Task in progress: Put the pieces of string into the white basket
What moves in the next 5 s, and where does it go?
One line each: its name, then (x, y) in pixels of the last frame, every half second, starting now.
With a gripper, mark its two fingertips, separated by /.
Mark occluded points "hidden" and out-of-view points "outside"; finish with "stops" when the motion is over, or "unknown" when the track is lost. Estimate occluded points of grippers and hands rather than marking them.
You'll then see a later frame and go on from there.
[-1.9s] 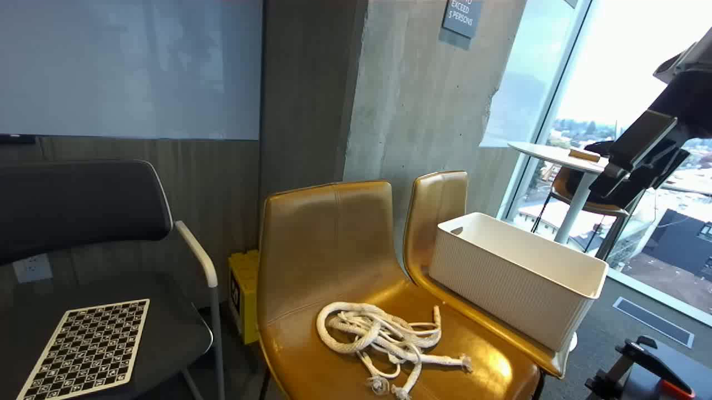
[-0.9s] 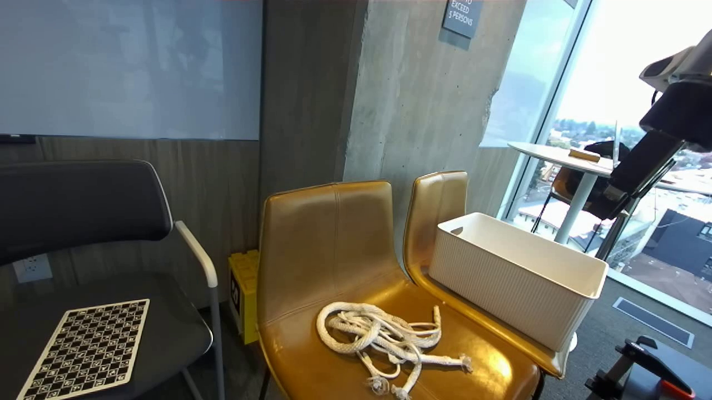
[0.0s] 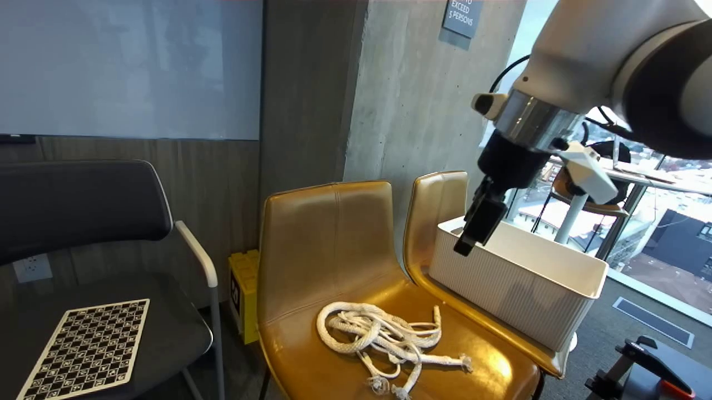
thick white rope bundle: (380, 341) (380, 341) (380, 341) (381, 340) (381, 335) (379, 323) (379, 278) (393, 197) (443, 131) (528, 108) (560, 126)
thin white string: (386, 347) (386, 347) (386, 346) (386, 345) (387, 340) (384, 328) (380, 277) (389, 186) (442, 116) (529, 94) (566, 105)
gripper: (468, 222)/(460, 251) (422, 260)/(412, 288) (408, 292)/(399, 321) (408, 324)/(399, 354) (409, 332)/(403, 351) (405, 326)/(404, 328) (388, 266)/(388, 266) (400, 173)/(400, 173) (456, 98)/(456, 98) (543, 77)/(543, 77) (619, 93)/(619, 93)

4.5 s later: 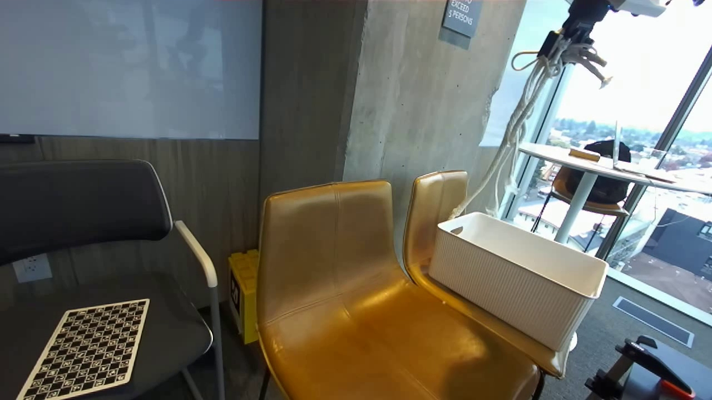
thick white rope bundle: (534, 107) (562, 127) (590, 148) (599, 168) (573, 178) (565, 114) (559, 104) (549, 161) hidden hidden hidden
thin white string: (535, 92) (568, 106) (600, 121) (611, 136) (584, 142) (580, 77) (572, 70) (553, 137) (534, 183) (518, 196) (503, 209)
gripper: (549, 77)/(549, 77) (621, 94)/(621, 94) (631, 101)/(631, 101) (635, 135)/(635, 135) (596, 124)/(596, 124) (590, 51)/(590, 51) (593, 37)/(593, 37) (564, 128)/(564, 128) (558, 156)/(549, 157) (556, 150)/(538, 152) (546, 150)/(526, 154)

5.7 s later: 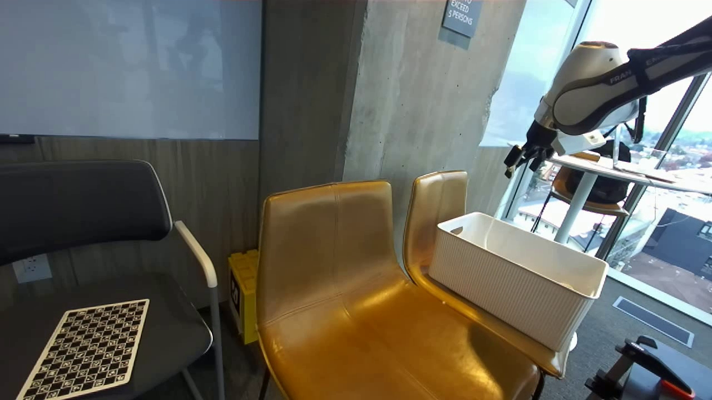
thin white string: (489, 227) (485, 235) (484, 238) (489, 227) (487, 230) (484, 234) (484, 234) (483, 238) (483, 240) stops
gripper: (530, 170)/(508, 177) (521, 178)/(499, 187) (521, 185)/(498, 195) (536, 160)/(511, 174) (534, 158)/(509, 174) (529, 164)/(504, 180) (529, 165)/(504, 181) (519, 175)/(503, 185) (509, 184)/(507, 185) (508, 186)/(506, 187) (514, 182)/(499, 192)

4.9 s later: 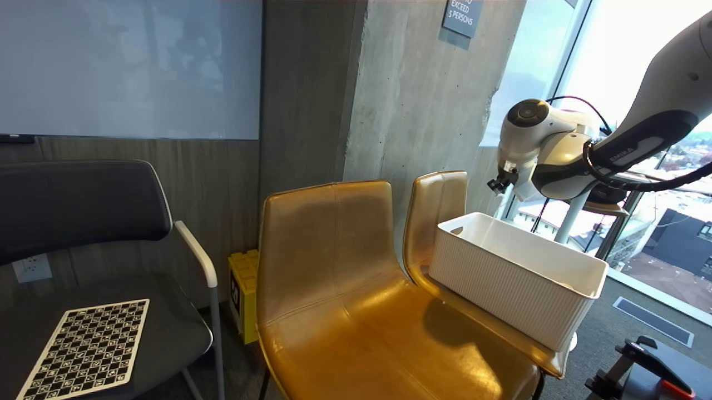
thin white string: (482, 243) (481, 246) (480, 252) (480, 259) hidden hidden (473, 260) (475, 263) (476, 267) stops
gripper: (512, 183)/(501, 191) (518, 178)/(495, 194) (515, 188)/(493, 205) (515, 199)/(493, 216) (507, 236)/(487, 254) (507, 246)/(487, 265) (499, 220)/(477, 237) (503, 206)/(479, 222) (517, 224)/(493, 241) (517, 234)/(493, 252) (507, 224)/(483, 242)

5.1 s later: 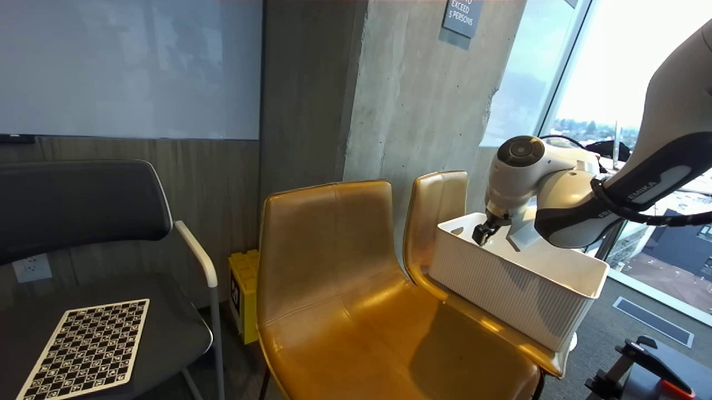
gripper: (507, 222)/(483, 241) (506, 220)/(481, 239) (510, 218)/(485, 236) (521, 211)/(495, 228) (517, 222)/(492, 240) (512, 230)/(488, 249) (506, 224)/(482, 243) (504, 220)/(481, 240) (506, 217)/(483, 239) (506, 224)/(484, 247) (507, 224)/(483, 246)

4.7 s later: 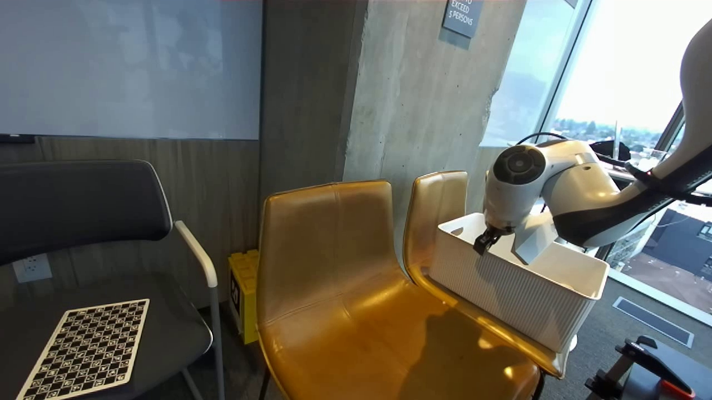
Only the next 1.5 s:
gripper: (507, 225)/(484, 248) (504, 213)/(479, 234) (506, 157)/(478, 173) (504, 161)/(477, 177)

